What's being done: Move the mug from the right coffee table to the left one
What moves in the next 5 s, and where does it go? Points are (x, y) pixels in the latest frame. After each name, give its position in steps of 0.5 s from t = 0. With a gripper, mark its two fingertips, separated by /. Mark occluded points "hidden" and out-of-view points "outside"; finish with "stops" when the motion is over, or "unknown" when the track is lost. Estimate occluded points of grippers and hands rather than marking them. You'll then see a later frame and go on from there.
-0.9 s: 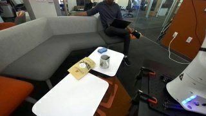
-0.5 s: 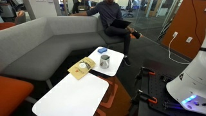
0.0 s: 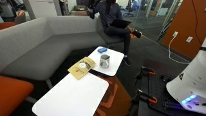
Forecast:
gripper: (106, 14)/(92, 18) (111, 35)/(99, 37) (111, 39)/(100, 42) (111, 40)/(100, 42) (108, 45)/(98, 45) (104, 52)/(94, 52) (103, 54)/(93, 54) (104, 56)/(94, 56) (104, 59)/(95, 59) (100, 60)/(97, 60) (99, 60)/(98, 60)

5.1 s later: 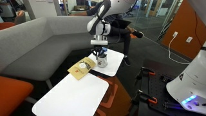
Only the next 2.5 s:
white printed mug: (102, 61) (93, 56) (86, 61) (76, 74) (68, 85) (66, 87)
gripper: (98, 59)/(97, 59) (88, 53)/(87, 53) (80, 61)/(79, 61) (71, 75)/(69, 76) (62, 86)/(61, 87) (61, 88)/(58, 90)

